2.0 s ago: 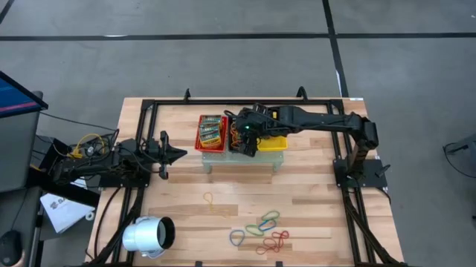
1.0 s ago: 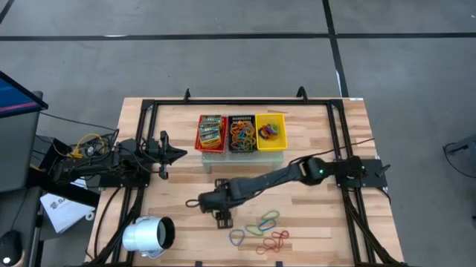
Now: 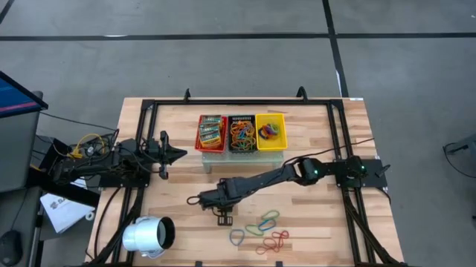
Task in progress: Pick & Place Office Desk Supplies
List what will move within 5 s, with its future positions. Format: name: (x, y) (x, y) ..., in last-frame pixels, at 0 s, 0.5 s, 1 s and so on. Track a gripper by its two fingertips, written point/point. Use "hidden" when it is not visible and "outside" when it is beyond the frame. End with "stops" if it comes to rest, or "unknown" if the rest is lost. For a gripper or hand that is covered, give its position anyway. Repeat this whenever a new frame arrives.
yellow rubber band: hidden hidden (219, 202) hidden hidden (240, 138) (240, 137) (241, 136) stops
robot's right gripper: (225, 206)/(225, 205) (226, 206)/(226, 206) (229, 193)/(229, 193) (238, 143)/(238, 143) (245, 115)/(245, 115) (250, 123)/(250, 123) (252, 131)/(253, 129) (249, 134)/(252, 125) (251, 166)/(253, 157) (264, 213)/(265, 202) (280, 211)/(282, 198)

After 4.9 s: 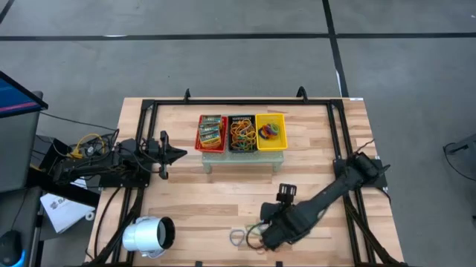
green rubber band: hidden (271, 216) (271, 216) (271, 216) (271, 216) (270, 216) (270, 216) (264, 196) (255, 162) (242, 142) (239, 142)
robot's right gripper: (276, 212)/(278, 200) (286, 201)/(287, 190) (281, 216)/(282, 207) (279, 221)/(280, 208) (278, 216)/(278, 210) (277, 215)/(278, 212) (277, 214)/(277, 214) (269, 198)/(269, 198) (262, 155)/(262, 155) (246, 135)/(246, 135) (246, 135)/(246, 134)

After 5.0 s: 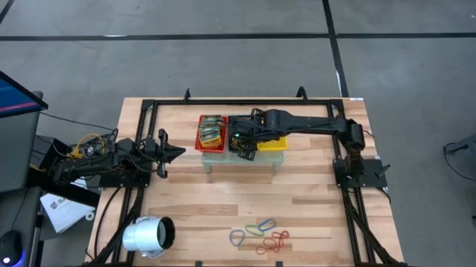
robot's right gripper: (246, 135)/(246, 134) (246, 136)/(248, 129) (247, 135)/(249, 129) (250, 136)/(252, 130) (253, 138)/(254, 131) (265, 167)/(269, 155) (262, 216)/(264, 206) (268, 228)/(268, 217) (275, 227)/(275, 216) (276, 225)/(276, 223) (280, 219)/(280, 219)

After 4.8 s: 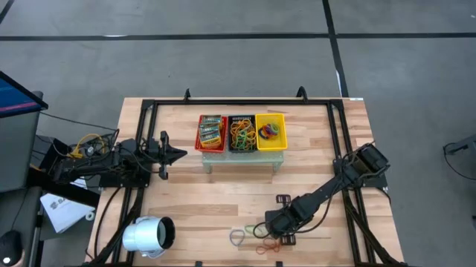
blue rubber band: hidden hidden (258, 163) (244, 137) (240, 132) (238, 131) stops
robot's right gripper: (279, 223)/(279, 223) (275, 201)/(275, 201) (255, 149)/(255, 149) (242, 114)/(242, 114) (241, 115)/(241, 114) (238, 120)/(241, 112) (239, 128)/(243, 116) (242, 195)/(243, 181) (254, 231)/(255, 218) (259, 240)/(261, 227) (258, 233)/(259, 228)

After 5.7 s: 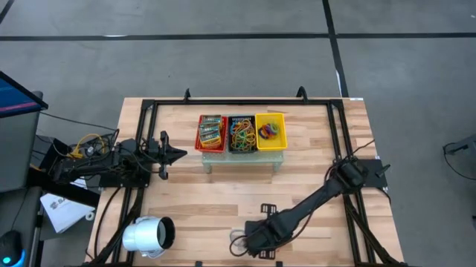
green rubber band: hidden (245, 191) (242, 160) (239, 138) (239, 136) (239, 135) (239, 135) (240, 134) (240, 135) hidden (242, 133)
robot's right gripper: (262, 231)/(262, 231) (254, 208)/(254, 208) (247, 149)/(247, 149) (248, 123)/(248, 123) (244, 124)/(244, 124) (245, 123)/(247, 120) (244, 126)/(248, 117) (250, 117)/(255, 109) (251, 130)/(254, 121) (241, 164)/(243, 154) (236, 224)/(238, 209)

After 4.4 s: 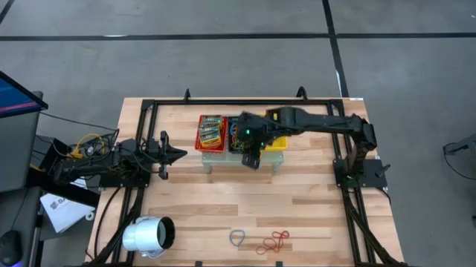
gray-blue rubber band: (237, 237) (237, 237) hidden hidden hidden hidden hidden hidden hidden (245, 170) (243, 146)
robot's right gripper: (243, 153)/(245, 145) (236, 211)/(238, 198) (242, 246)/(241, 229) (241, 240)/(238, 223) (243, 240)/(240, 224) (244, 241)/(241, 226) (241, 239)/(239, 229) (240, 234)/(240, 232) (237, 234)/(237, 234) (237, 185)/(237, 185) (246, 129)/(246, 129)

